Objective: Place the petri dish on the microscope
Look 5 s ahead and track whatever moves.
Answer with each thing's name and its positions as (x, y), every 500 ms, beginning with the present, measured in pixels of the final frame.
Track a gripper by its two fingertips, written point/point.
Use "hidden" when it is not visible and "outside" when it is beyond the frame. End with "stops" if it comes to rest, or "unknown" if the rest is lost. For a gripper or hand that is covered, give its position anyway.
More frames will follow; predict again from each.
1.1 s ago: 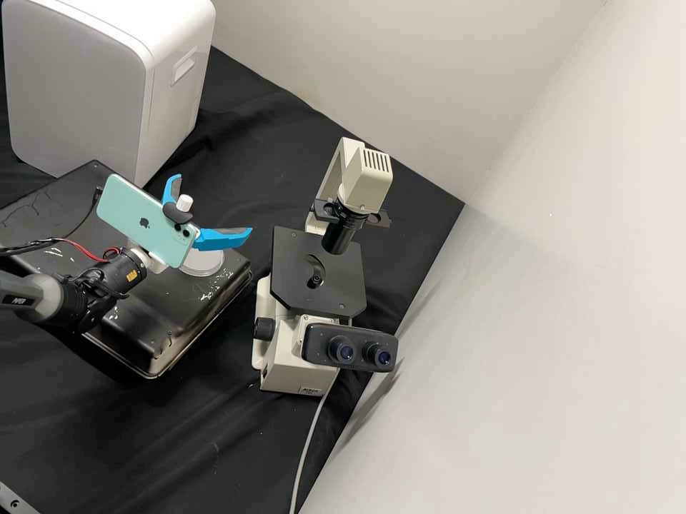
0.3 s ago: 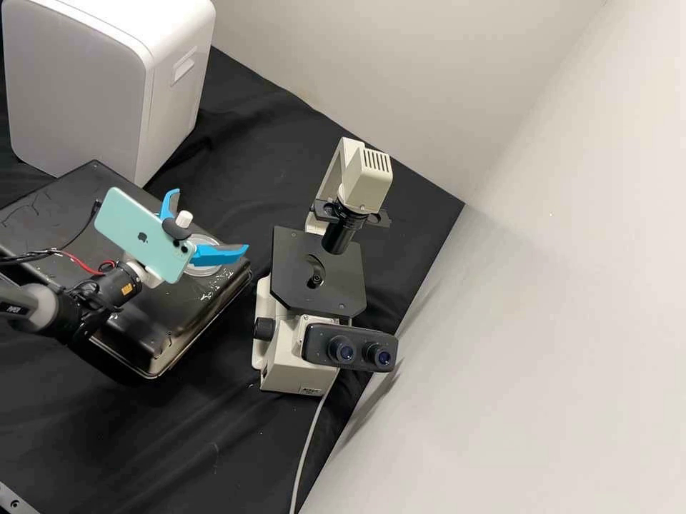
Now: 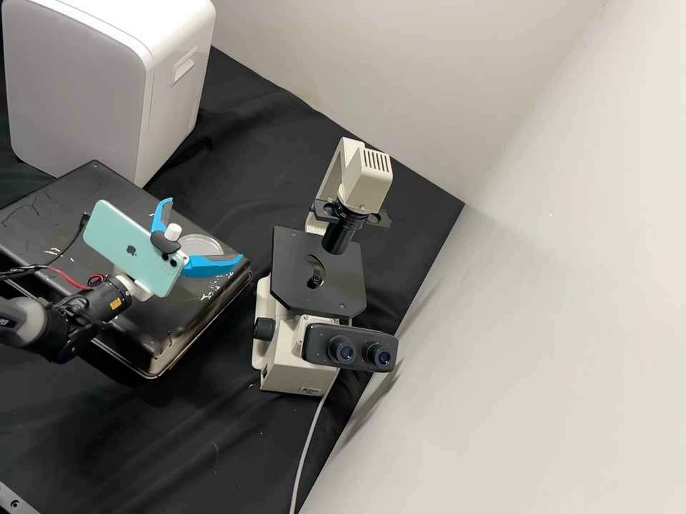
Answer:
clear round petri dish: (199, 255) (199, 255) (199, 255) (199, 255) (199, 255) (200, 255) (203, 256) (206, 256) (208, 256) (205, 255) (213, 258)
blue two-finger gripper: (171, 198)/(241, 256) (167, 213)/(237, 270) (166, 224)/(234, 276) (172, 224)/(239, 277) (176, 224)/(242, 276) (179, 225)/(240, 275) (186, 226)/(239, 271) (195, 226)/(238, 266) (198, 226)/(239, 266) (194, 226)/(236, 265) (203, 228)/(245, 269)

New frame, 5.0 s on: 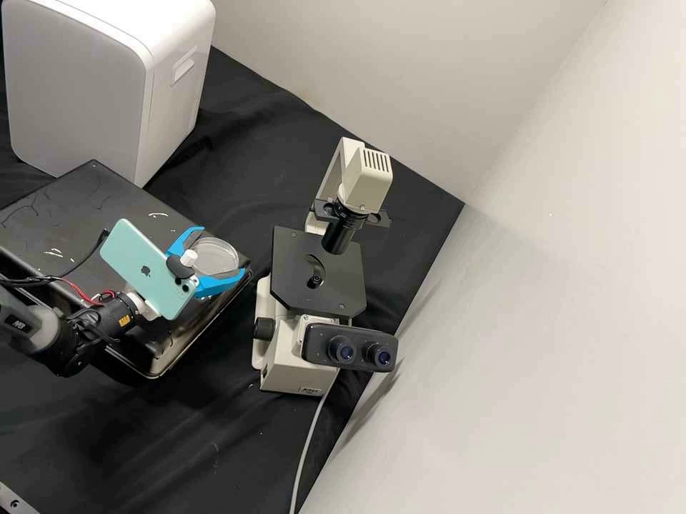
clear round petri dish: (213, 258) (223, 259) (227, 254) (238, 253) (256, 259) (271, 262) (283, 261) (295, 259) (302, 259) (308, 259) (308, 259)
blue two-finger gripper: (204, 228)/(245, 269) (214, 227)/(254, 271) (220, 220)/(261, 266) (231, 220)/(271, 266) (250, 226)/(288, 272) (265, 230)/(302, 274) (277, 229)/(313, 271) (288, 228)/(324, 269) (295, 228)/(331, 269) (301, 228)/(337, 269) (302, 228)/(337, 269)

